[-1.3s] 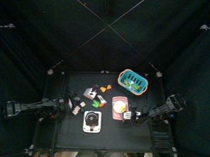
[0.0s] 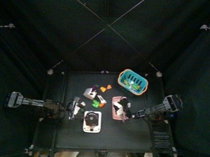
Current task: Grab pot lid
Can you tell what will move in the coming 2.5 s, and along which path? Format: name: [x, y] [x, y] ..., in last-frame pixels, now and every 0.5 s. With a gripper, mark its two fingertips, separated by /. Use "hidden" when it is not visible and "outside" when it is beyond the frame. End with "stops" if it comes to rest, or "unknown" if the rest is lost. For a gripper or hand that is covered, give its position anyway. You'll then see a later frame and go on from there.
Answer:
robot's left gripper: [86, 110]/[83, 119] [92, 115]/[89, 123] [93, 115]/[90, 123] stops
robot's right gripper: [113, 106]/[118, 103] [115, 102]/[120, 99] [115, 102]/[121, 99] stops

